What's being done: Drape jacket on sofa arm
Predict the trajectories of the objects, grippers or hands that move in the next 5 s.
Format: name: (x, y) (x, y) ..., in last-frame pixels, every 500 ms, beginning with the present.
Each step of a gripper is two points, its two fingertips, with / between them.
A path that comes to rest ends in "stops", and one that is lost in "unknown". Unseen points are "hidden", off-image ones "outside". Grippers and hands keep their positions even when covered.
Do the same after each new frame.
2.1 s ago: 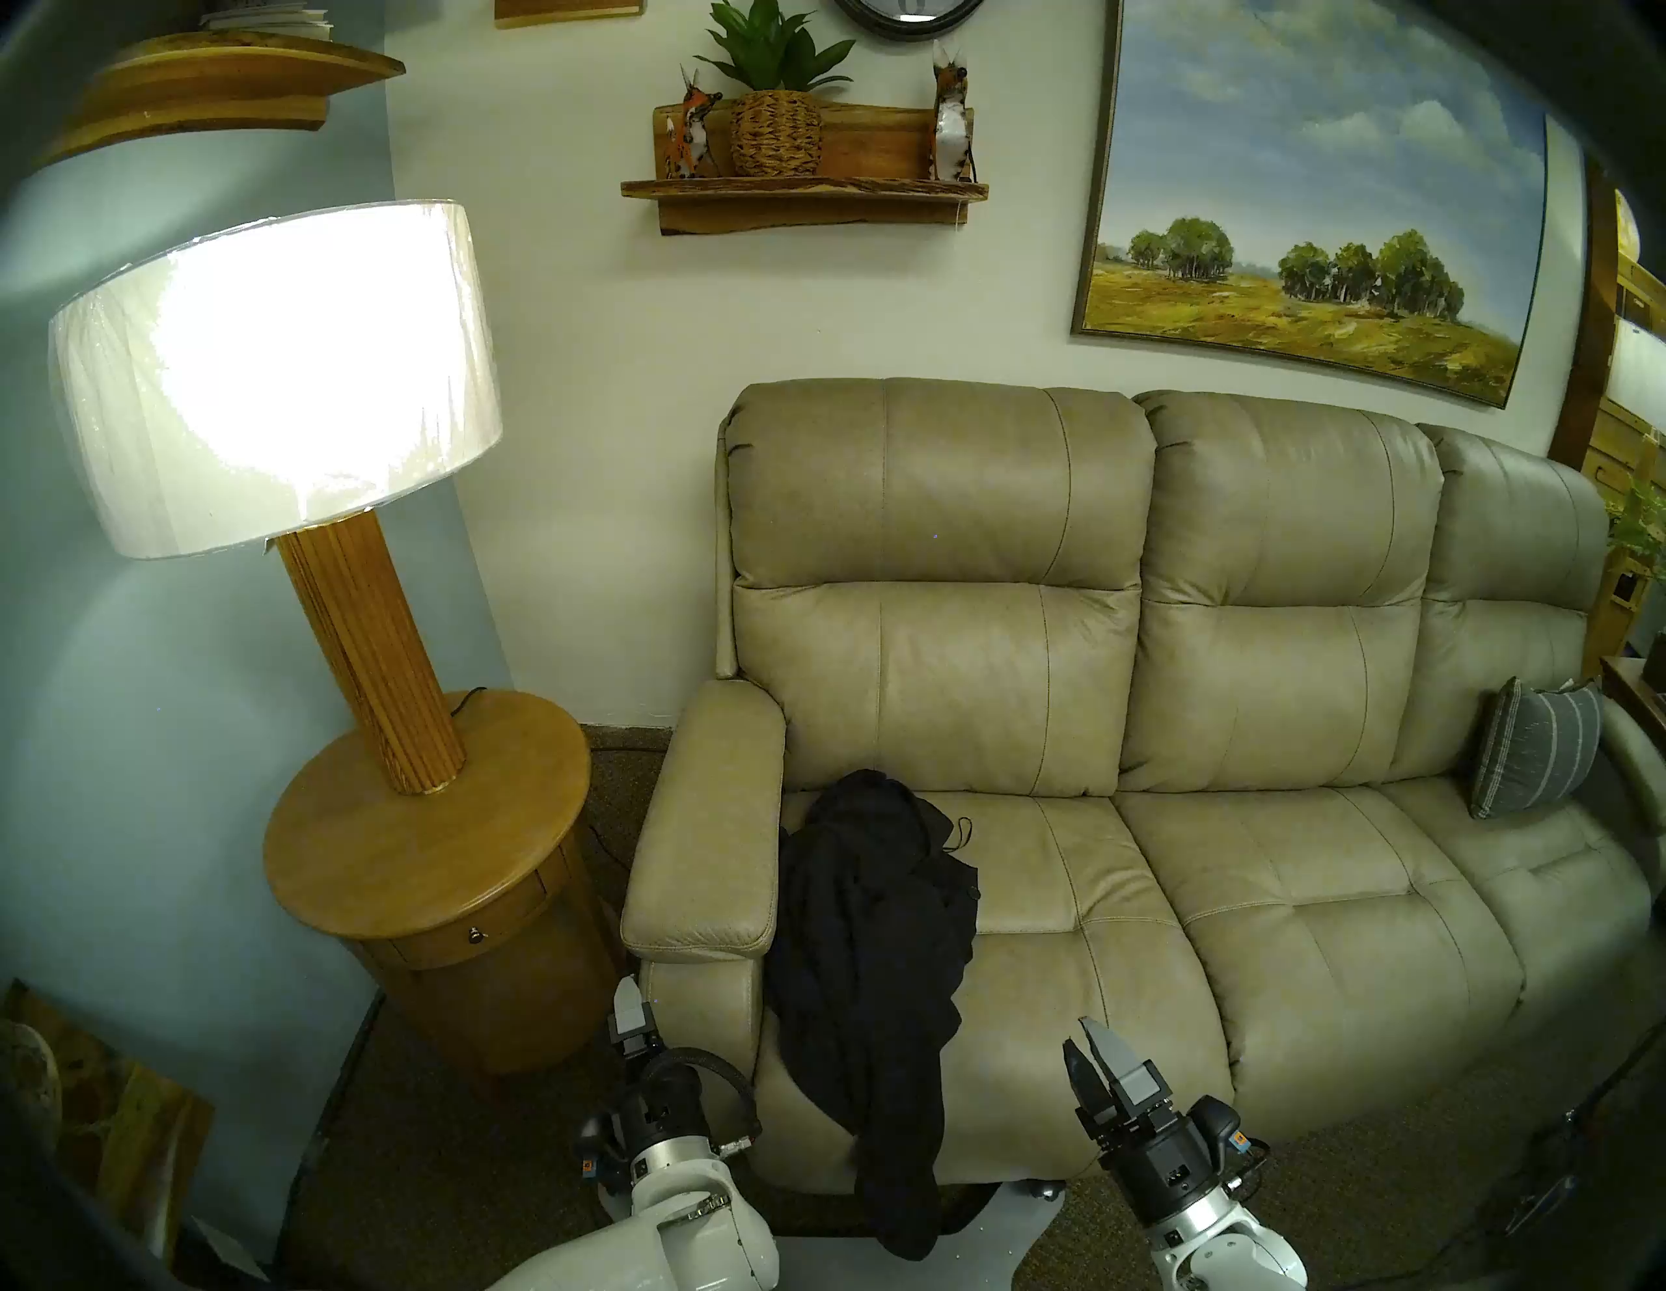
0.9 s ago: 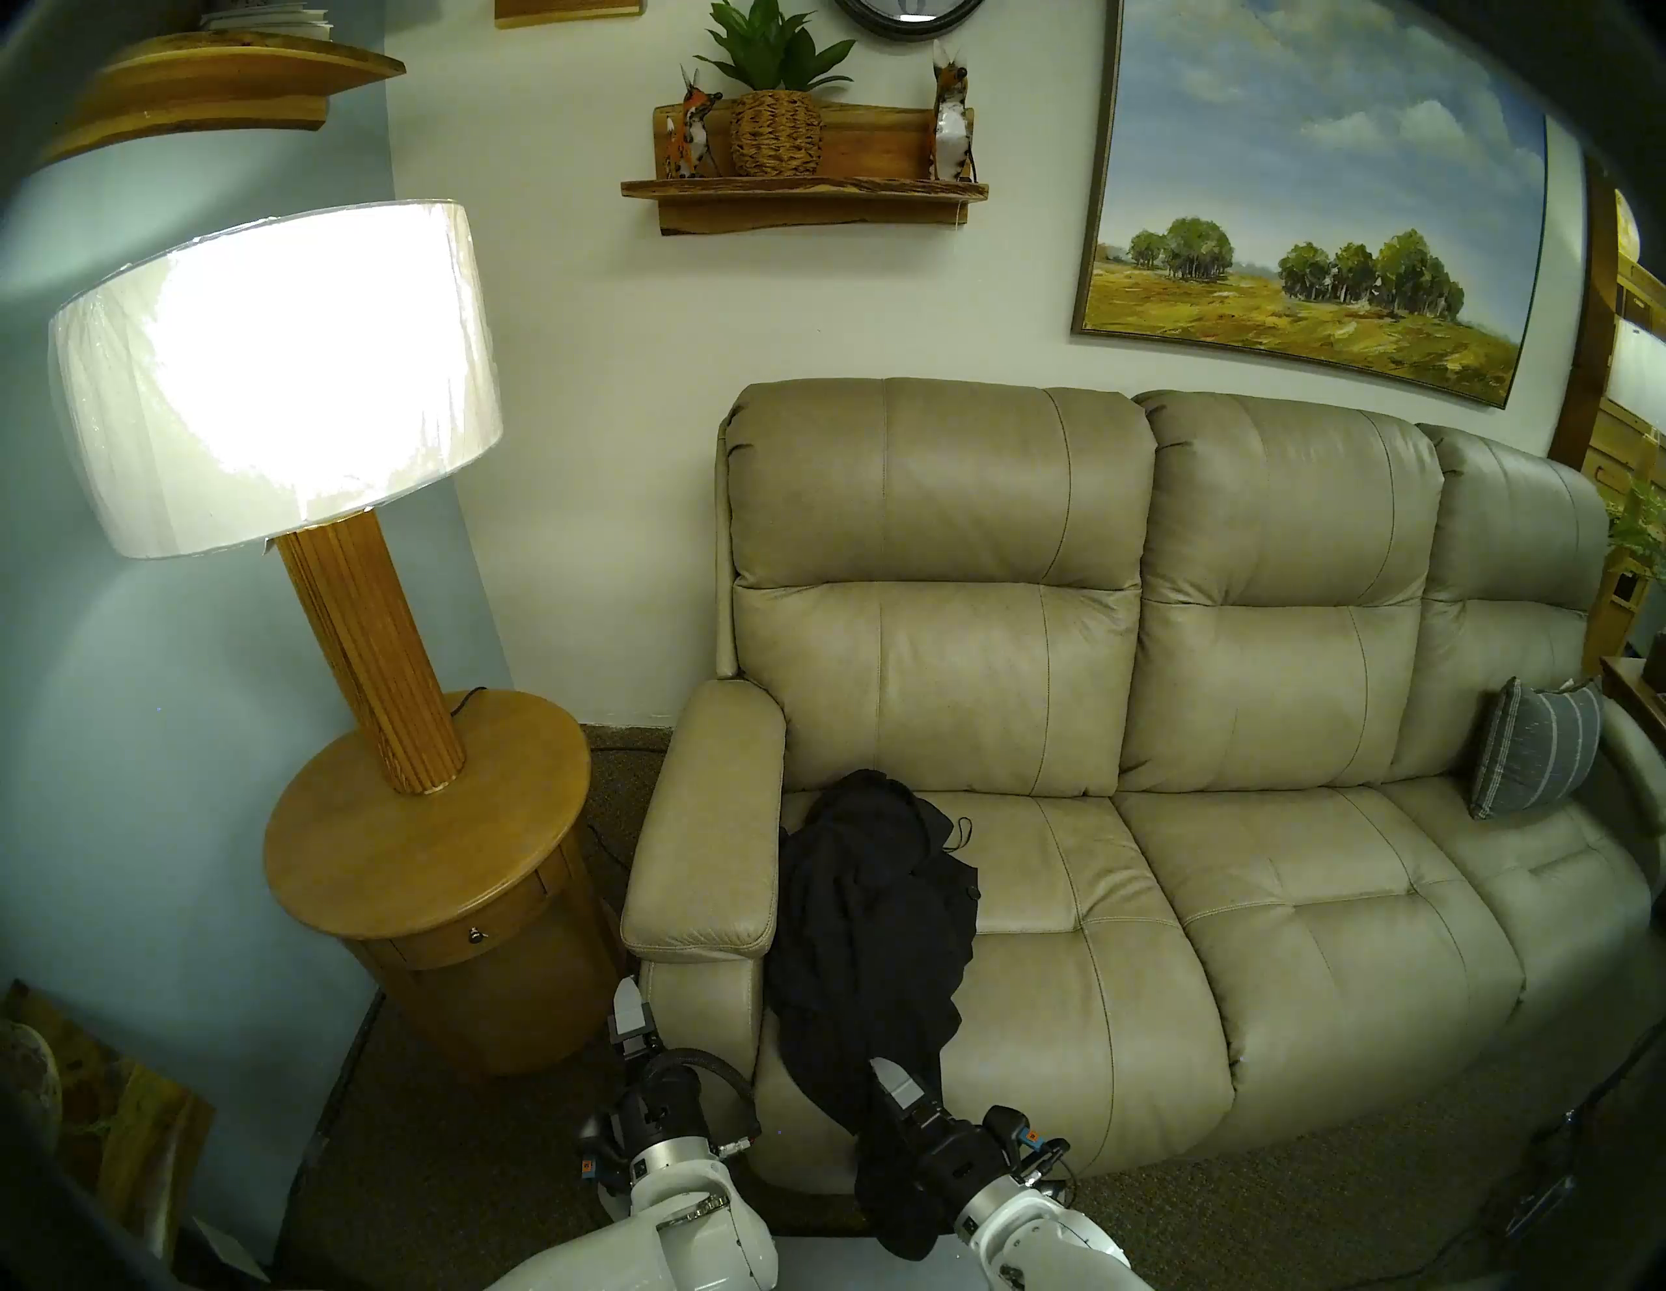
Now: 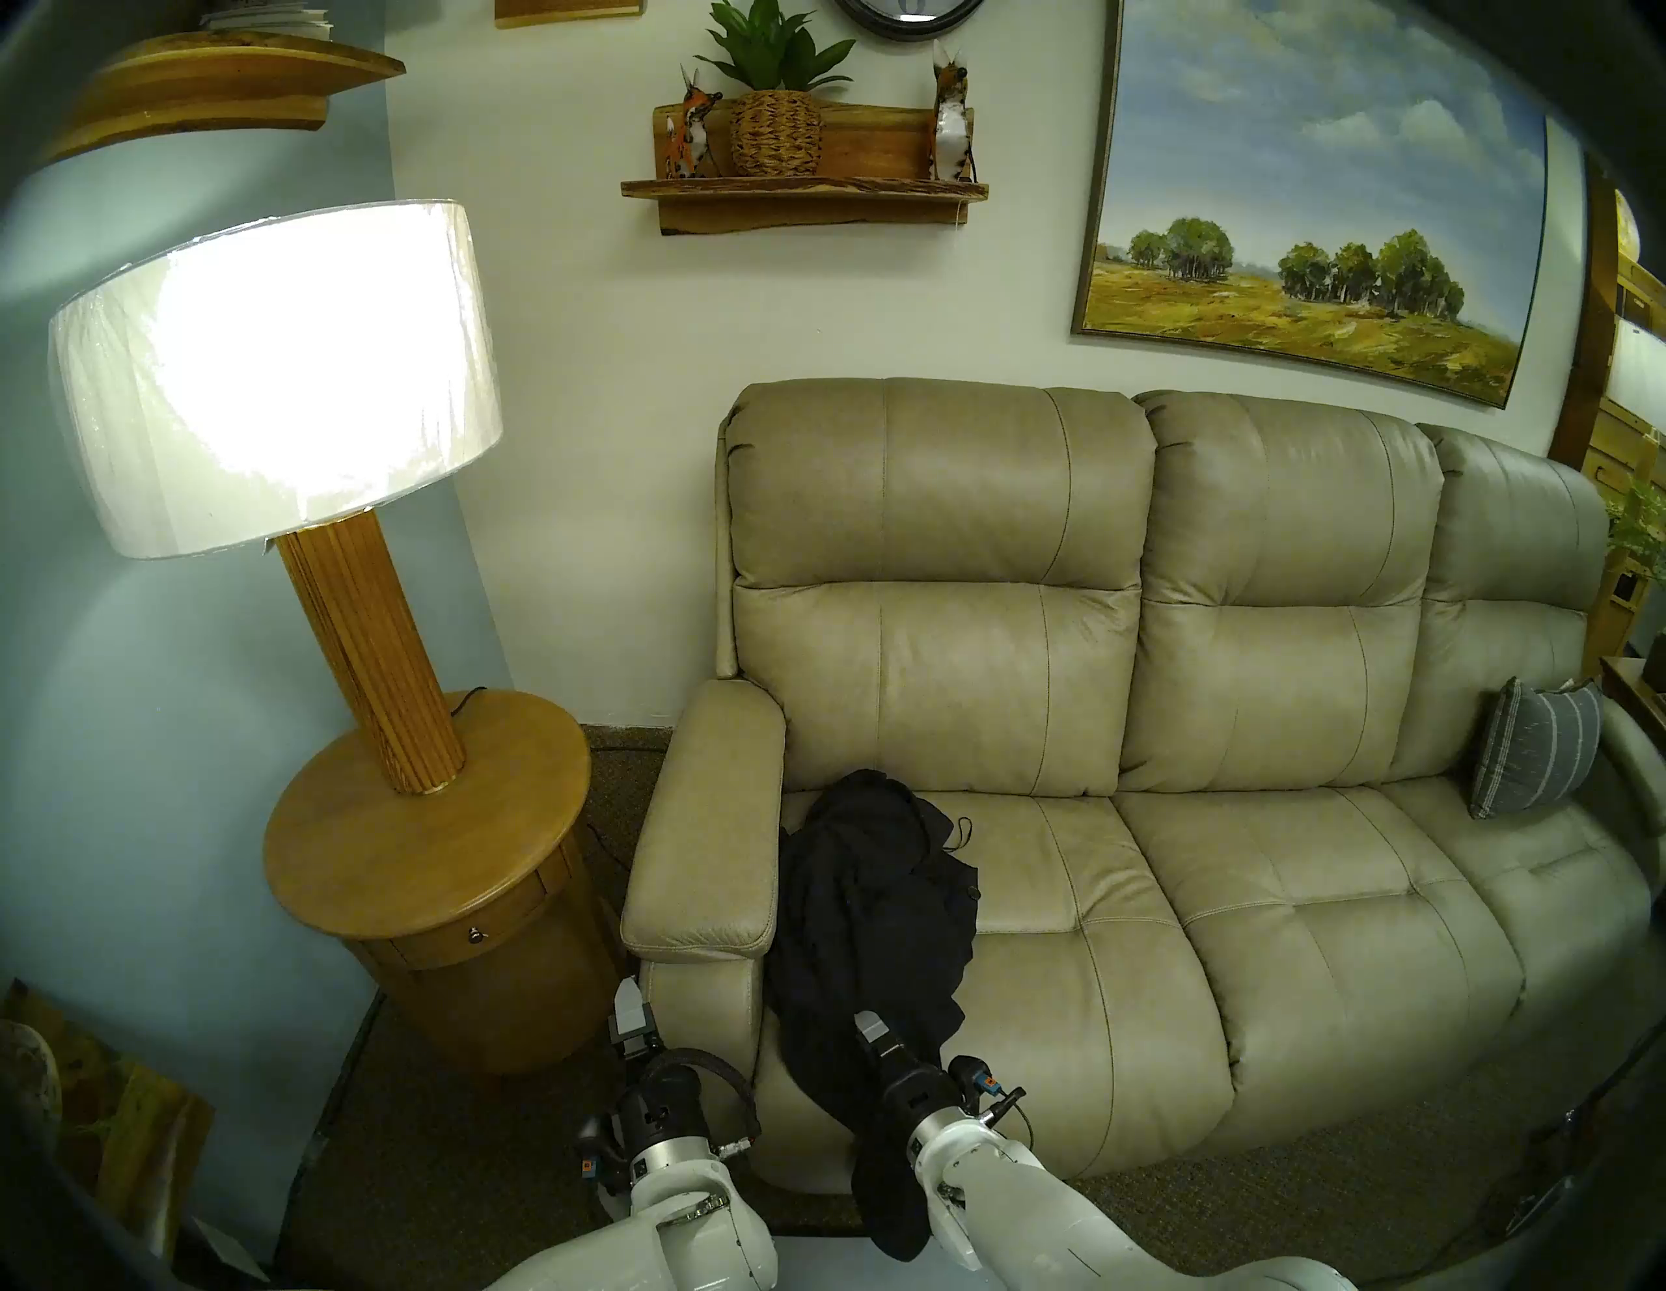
black jacket: (875, 968) (872, 966) (844, 945) (816, 924) (789, 903) (742, 903) (732, 895) (726, 890) (724, 885) (724, 877) (760, 854)
robot's left gripper: (648, 1025)/(628, 981) (648, 1025)/(628, 981) (648, 1025)/(628, 981) (648, 1025)/(629, 981) (648, 1025)/(629, 981) (647, 1024)/(628, 981) (647, 1023)/(627, 980) (664, 1021)/(647, 978) (677, 984)/(666, 941) (688, 931)/(688, 929) (665, 852)/(664, 850)
robot's right gripper: (879, 1060)/(857, 1014) (876, 1054)/(858, 1003) (831, 1002)/(829, 998) (780, 899)/(778, 897) (701, 831)/(699, 831) (606, 845)/(603, 846) (581, 836)/(577, 837) (581, 821)/(578, 822) (579, 814)/(575, 815) (582, 811)/(578, 812) (624, 738)/(568, 756)

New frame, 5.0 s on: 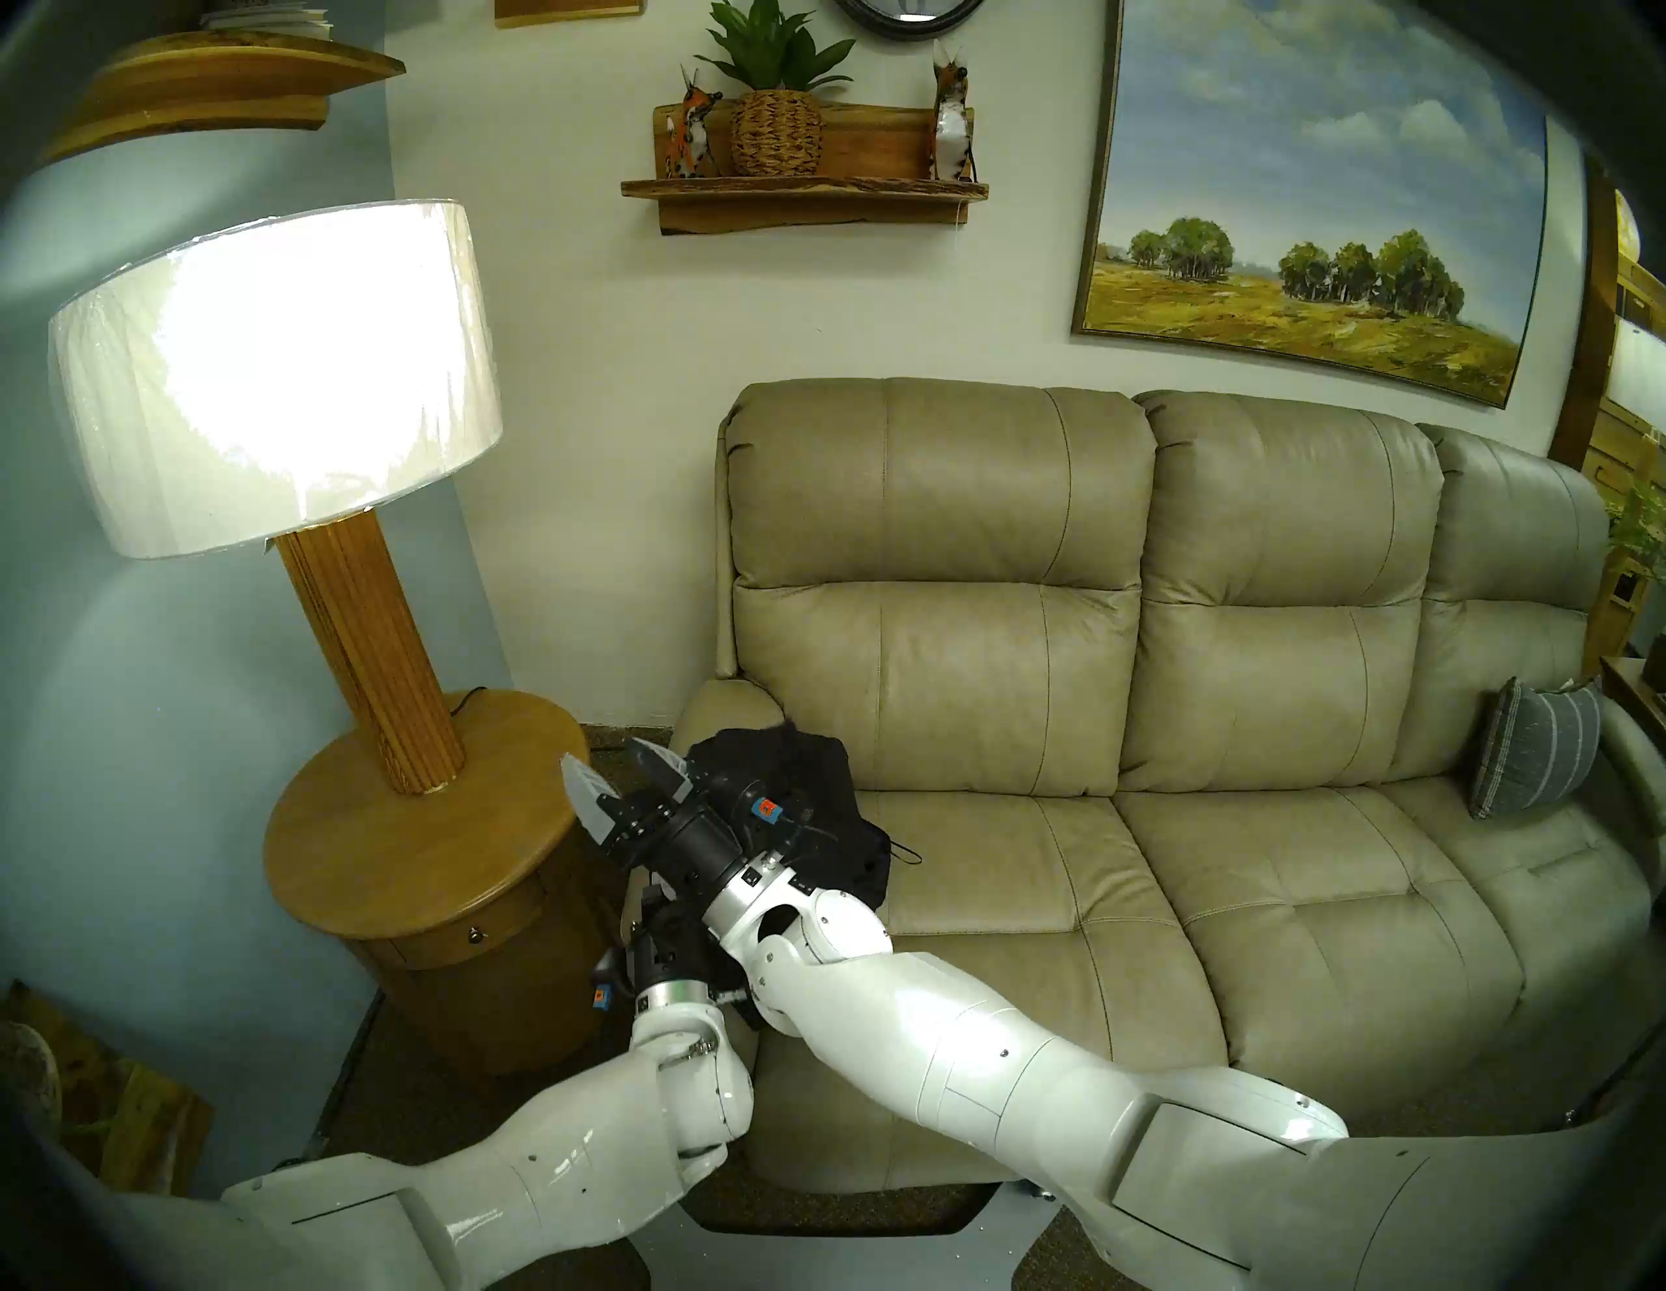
robot's left gripper: (665, 852)/(664, 850) (611, 787)/(610, 785) (530, 805)/(529, 803) (459, 871)/(458, 869) (446, 890)/(443, 880) (559, 875)/(547, 825) (658, 851)/(642, 807) (686, 874)/(663, 831) (747, 929)/(726, 882) (801, 957)/(780, 901) (793, 941)/(771, 883)
robot's right gripper: (624, 738)/(568, 756) (769, 708)/(721, 721) (858, 802)/(816, 819) (929, 907)/(892, 927) (979, 934)/(952, 950) (1005, 949)/(984, 957) (1031, 948)/(1012, 951) (1036, 942)/(1027, 933) (1037, 942)/(1033, 927) (1040, 938)/(1041, 920) (1042, 941)/(1045, 921)

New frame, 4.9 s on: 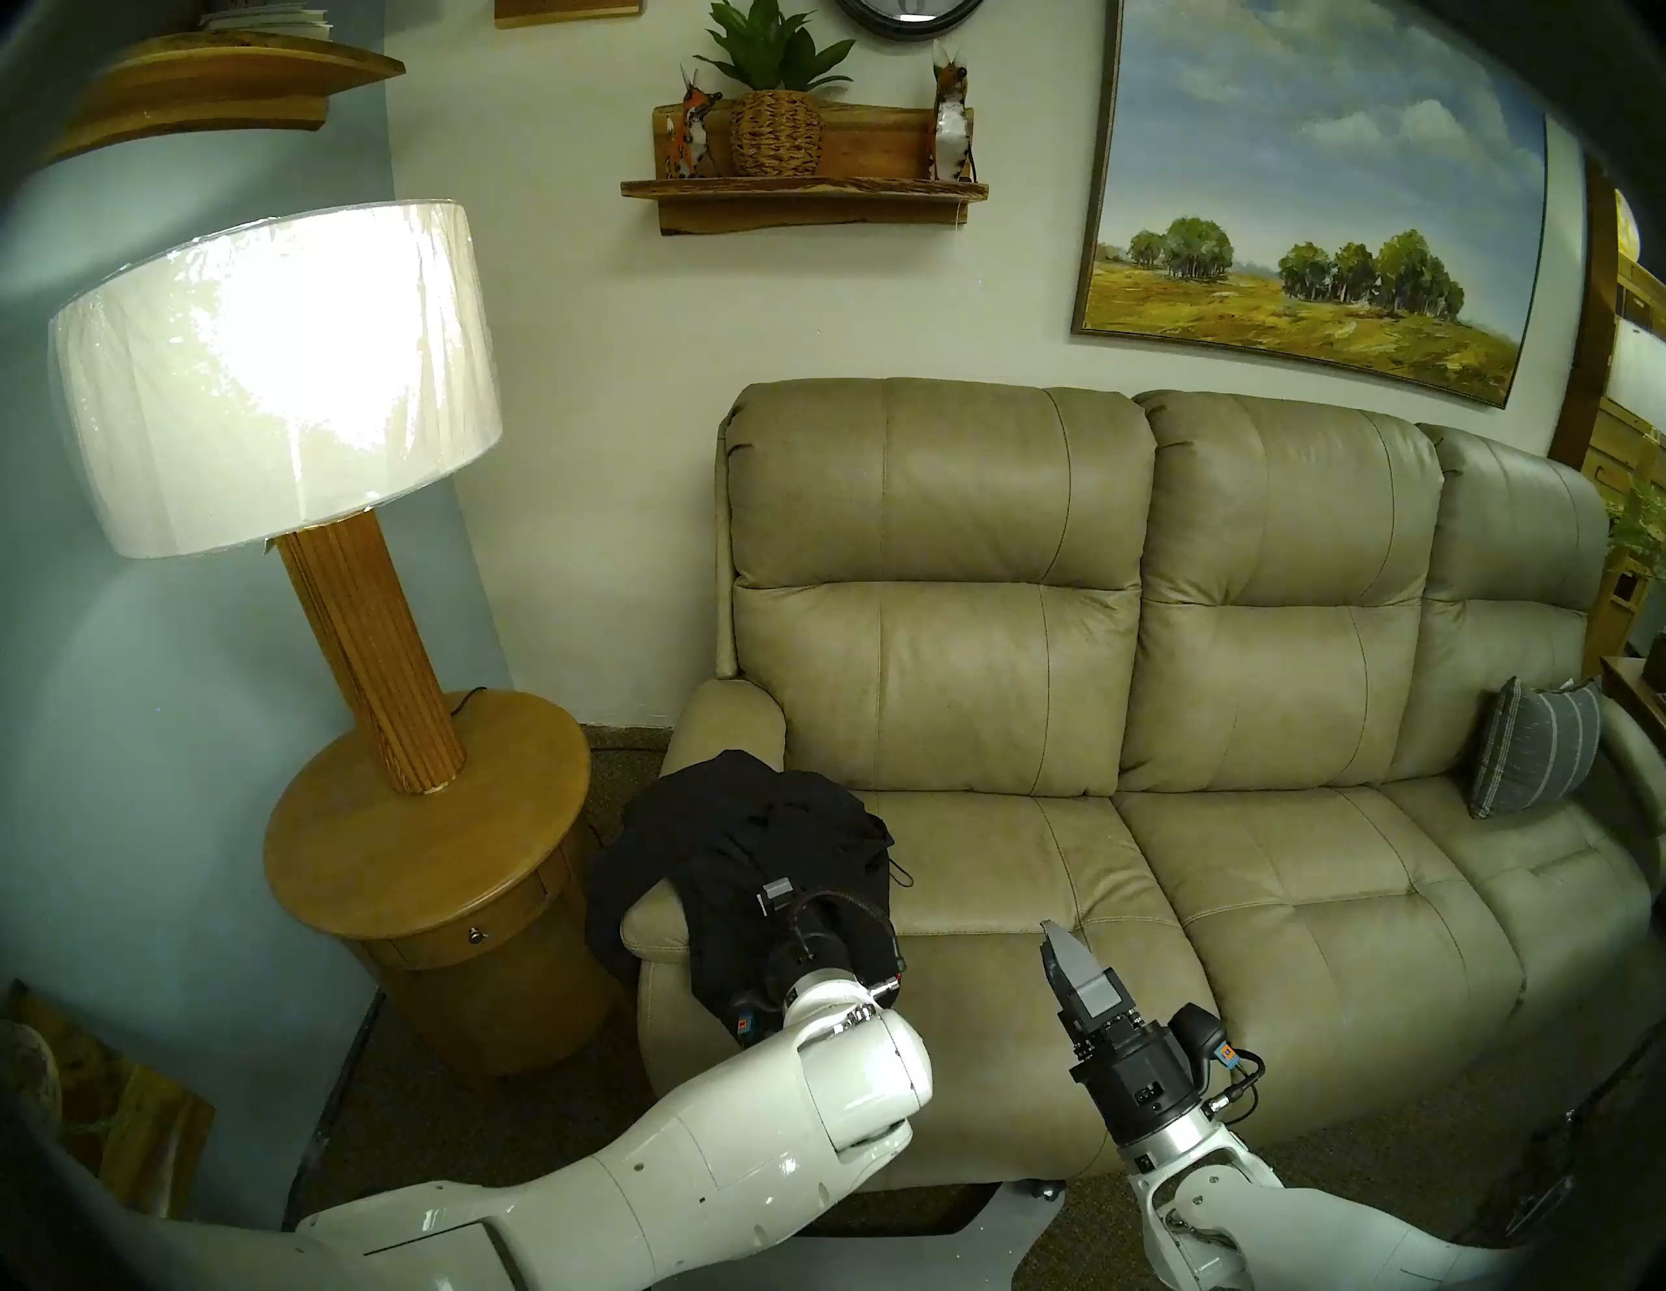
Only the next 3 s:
black jacket: (752, 885) (754, 876) (757, 853) (745, 812) (729, 796) (732, 807) (732, 811)
robot's left gripper: (800, 945)/(778, 887) (787, 920)/(764, 864) (785, 857)/(782, 849) (740, 785)/(735, 777) (674, 766)/(669, 759) (717, 793)/(688, 746) (771, 855)/(742, 804)

